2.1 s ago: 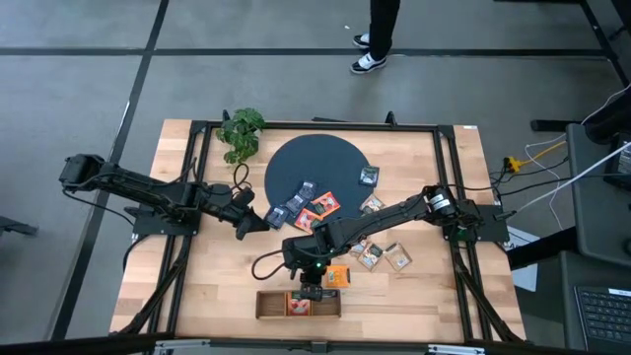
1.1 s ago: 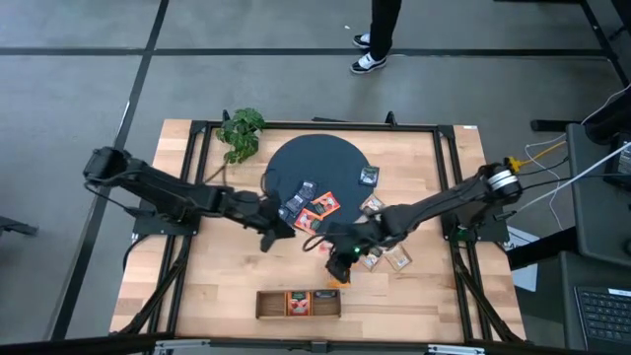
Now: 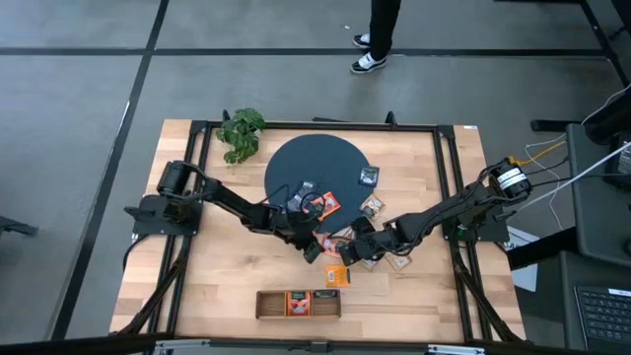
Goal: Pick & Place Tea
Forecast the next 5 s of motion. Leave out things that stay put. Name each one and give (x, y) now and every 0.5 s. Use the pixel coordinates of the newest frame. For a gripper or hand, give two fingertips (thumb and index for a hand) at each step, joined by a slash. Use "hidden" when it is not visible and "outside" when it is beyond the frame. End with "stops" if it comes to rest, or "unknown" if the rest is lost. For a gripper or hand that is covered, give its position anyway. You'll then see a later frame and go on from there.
red-orange tea packet: (333, 244) (332, 245) (332, 245) (331, 245) (334, 250) (333, 255) (333, 255) (332, 255) (330, 255) (323, 254) (312, 260)
robot's left gripper: (325, 250)/(325, 250) (324, 241)/(324, 241) (327, 245)/(328, 245) (326, 244)/(326, 244) (331, 252)/(331, 252) (328, 251)/(328, 251) (328, 251)/(328, 251) (329, 252)/(329, 252) (320, 250)/(320, 250) (305, 234)/(305, 234) (296, 227)/(296, 227)
robot's right gripper: (343, 253)/(346, 252) (345, 250)/(348, 249) (347, 250)/(350, 250) (347, 251)/(350, 251) (346, 252)/(350, 252) (351, 263)/(354, 263) (345, 262)/(349, 262) (342, 262)/(343, 262) (342, 264)/(342, 263) (332, 260)/(332, 259) (325, 266)/(325, 266)

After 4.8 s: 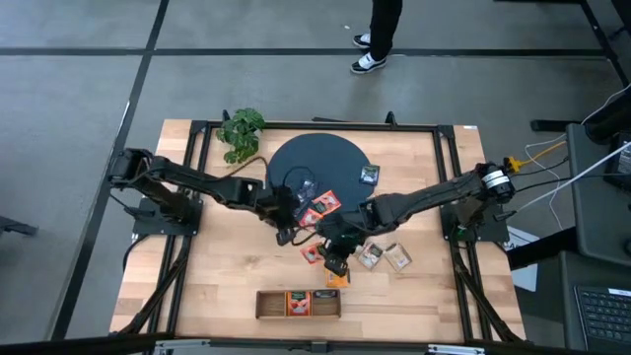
red-orange tea packet: (314, 252) (308, 272) (306, 259) (297, 249) (292, 244) (292, 246) (290, 248) (298, 276) (294, 297) (295, 302) (300, 300)
hand (person in navy top) on the left: outside outside outside outside outside outside outside outside outside (35, 215)/(38, 222) (46, 181)/(49, 188)
hand (person in navy top) on the right: outside outside outside outside outside outside outside outside outside (42, 220)/(54, 219) (53, 186)/(64, 186)
robot's left gripper: (299, 225)/(299, 226) (297, 236)/(297, 236) (296, 233)/(296, 235) (295, 237)/(294, 242) (292, 239)/(292, 241) (293, 247)/(293, 247) (285, 249)/(285, 250) (294, 278)/(294, 278) (291, 299)/(291, 299) (293, 298)/(293, 298) (296, 296)/(296, 296)
robot's right gripper: (327, 258)/(327, 258) (322, 275)/(322, 275) (319, 261)/(319, 261) (308, 249)/(308, 249) (305, 246)/(305, 245) (307, 245)/(307, 244) (314, 247)/(315, 245) (316, 244)/(318, 240) (313, 244)/(316, 240) (311, 268)/(314, 260) (306, 289)/(308, 278)

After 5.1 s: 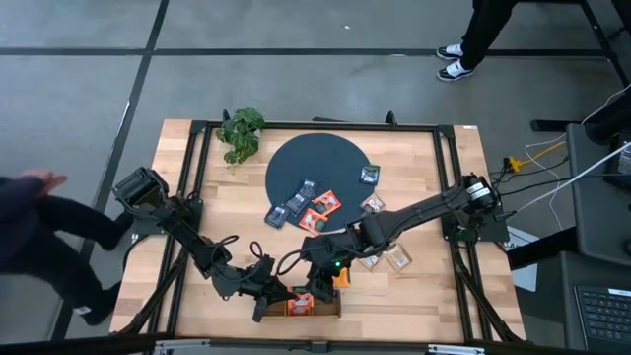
hand (person in navy top) on the left: (48, 173)/(52, 179) (56, 152)/(61, 159) (62, 142)/(68, 149) (65, 148)/(70, 155) (66, 150)/(72, 156) (68, 147)/(74, 153) (68, 146)/(75, 152) (64, 151)/(71, 157) (42, 191)/(48, 197) outside outside
hand (person in navy top) on the right: (55, 177)/(66, 177) (64, 158)/(75, 160) (70, 150)/(81, 152) (72, 156)/(83, 159) (73, 159)/(84, 162) (75, 157)/(86, 159) (76, 156)/(87, 158) (71, 161)/(82, 164) (50, 195)/(60, 196) outside outside
robot's left gripper: (296, 296)/(296, 296) (299, 290)/(299, 290) (301, 293)/(301, 293) (295, 304)/(294, 307) (283, 315)/(281, 318) (272, 313)/(269, 316) (271, 312)/(269, 315) (271, 311)/(270, 315) (284, 295)/(283, 298) (306, 241)/(307, 244) (306, 210)/(306, 210)
robot's right gripper: (306, 289)/(308, 279) (306, 288)/(308, 279) (308, 286)/(308, 285) (310, 290)/(310, 290) (300, 301)/(300, 301) (297, 298)/(297, 298) (297, 292)/(298, 291) (300, 297)/(301, 290) (307, 289)/(307, 280) (334, 252)/(336, 245) (335, 224)/(340, 221)

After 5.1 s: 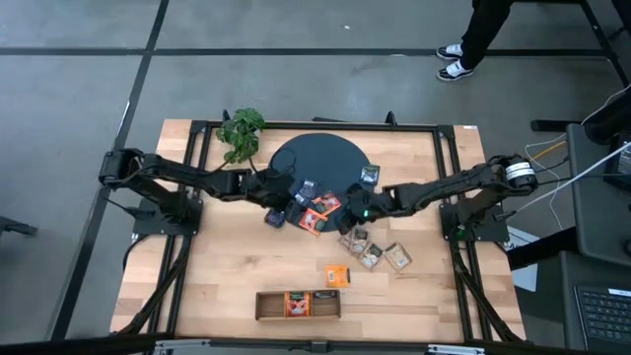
red-orange tea packet: (313, 221) (313, 221) (313, 221) (313, 221) (313, 221) (312, 223) (309, 227) (300, 233) (296, 225) stops
navy tea packet: (276, 216) (276, 216) (276, 216) (276, 217) (276, 217) (276, 220) (275, 224) (274, 230) stops
navy tea packet: (296, 203) hidden hidden hidden hidden hidden hidden (294, 216) stops
robot's left gripper: (306, 210)/(306, 210) (308, 225)/(308, 225) (305, 228)/(305, 228) (304, 229)/(305, 229) (309, 228)/(309, 228) (309, 230)/(309, 230) (301, 228)/(301, 228) (293, 218)/(293, 218) (291, 218)/(292, 222) stops
robot's right gripper: (335, 218)/(340, 216) (334, 211)/(339, 209) (333, 215)/(338, 214) (327, 225)/(332, 224) (323, 225)/(327, 224) (323, 224)/(323, 224) (319, 229)/(319, 229) (309, 231)/(309, 231) (302, 220)/(302, 220) (306, 227)/(306, 227) (301, 224)/(301, 224)

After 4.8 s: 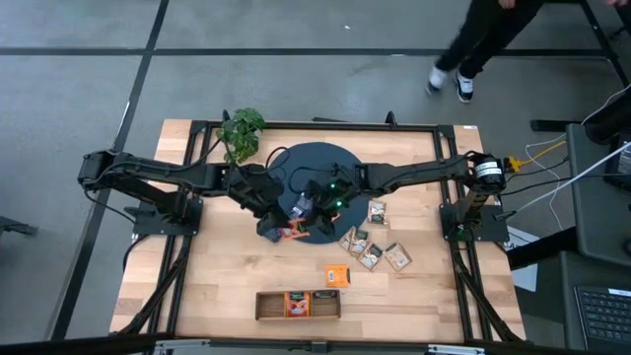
red-orange tea packet: (295, 229) (298, 228) (300, 228) (298, 227) (299, 229) (304, 245) (305, 249) (302, 295) (299, 300) stops
hand (person in grey top) on the right: (500, 3)/(505, 8) (515, 12)/(520, 17) (533, 15)/(537, 20) outside outside outside outside outside outside outside (151, 74)/(156, 83)
robot's left gripper: (290, 221)/(291, 226) (290, 224)/(290, 224) (298, 223)/(298, 223) (293, 224)/(293, 224) (291, 225)/(292, 225) (280, 237)/(281, 240) (264, 240)/(265, 244) (257, 252)/(257, 256) (256, 255)/(256, 259) stops
robot's right gripper: (303, 225)/(303, 225) (301, 225)/(301, 224) (302, 230)/(302, 225) (303, 229)/(303, 227) (303, 230)/(303, 230) (312, 247)/(312, 247) (313, 252)/(313, 252) (310, 291)/(310, 291) (308, 302)/(308, 302) (306, 298)/(306, 298) (309, 298)/(309, 296)

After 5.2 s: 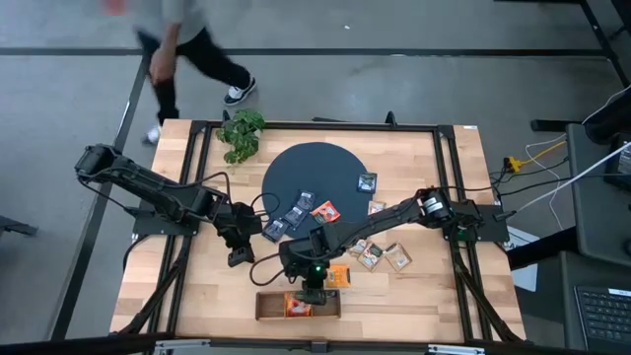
hand (person in grey top) on the right: (151, 74)/(156, 83) (92, 123)/(106, 131) (14, 268)/(4, 287) outside outside outside outside outside outside outside outside
hand (person in grey top) on the left: (121, 11)/(110, 13) (11, 86)/(4, 92) outside outside outside outside outside outside outside outside outside
robot's left gripper: (254, 258)/(254, 262) (257, 257)/(257, 261) (275, 251)/(275, 255) (287, 243)/(287, 247) (316, 225)/(316, 225) (318, 215)/(318, 215) (316, 214)/(316, 214) (309, 214)/(311, 215) (304, 214)/(310, 219) (306, 216)/(313, 222) (312, 218)/(313, 219)
robot's right gripper: (308, 297)/(308, 294) (300, 287)/(301, 283) (309, 274)/(309, 269) (324, 247)/(325, 244) (333, 223)/(335, 221) (335, 209)/(336, 209) (336, 219)/(336, 219) (332, 223)/(333, 223) stops

